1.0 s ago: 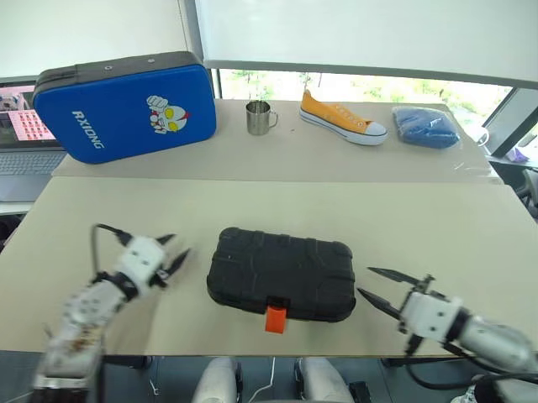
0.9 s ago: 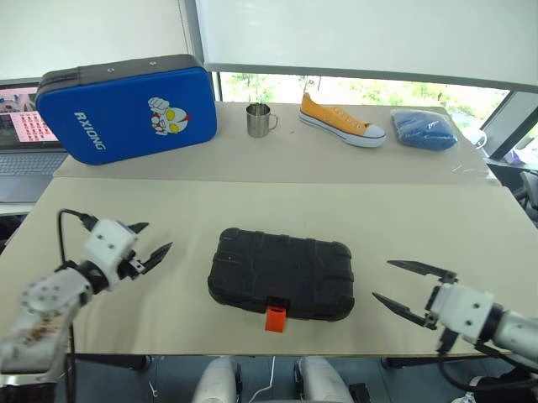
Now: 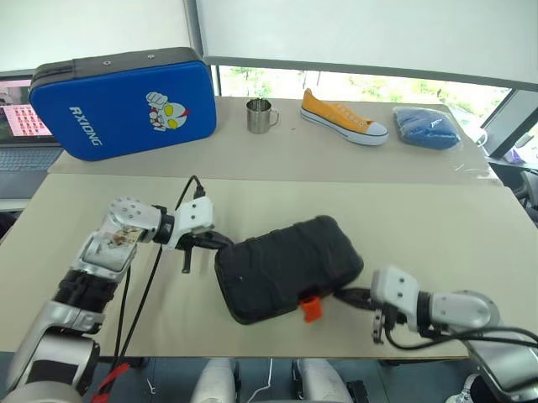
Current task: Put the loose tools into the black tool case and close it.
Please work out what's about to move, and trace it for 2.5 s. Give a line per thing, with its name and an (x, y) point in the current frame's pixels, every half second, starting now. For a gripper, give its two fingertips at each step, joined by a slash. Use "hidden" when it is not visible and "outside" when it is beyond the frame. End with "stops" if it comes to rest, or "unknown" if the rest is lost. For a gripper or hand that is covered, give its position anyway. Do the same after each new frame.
left gripper: (233, 243)/(231, 246) (263, 211)/(261, 214) (293, 262)/(291, 265) (297, 261)/(294, 264) (299, 256)/(296, 259) (297, 252)/(294, 255)
right gripper: (334, 291)/(333, 295) (352, 280)/(351, 282) (337, 296)/(336, 299) (322, 295)/(321, 298) (317, 287)/(316, 291) (326, 277)/(325, 280)

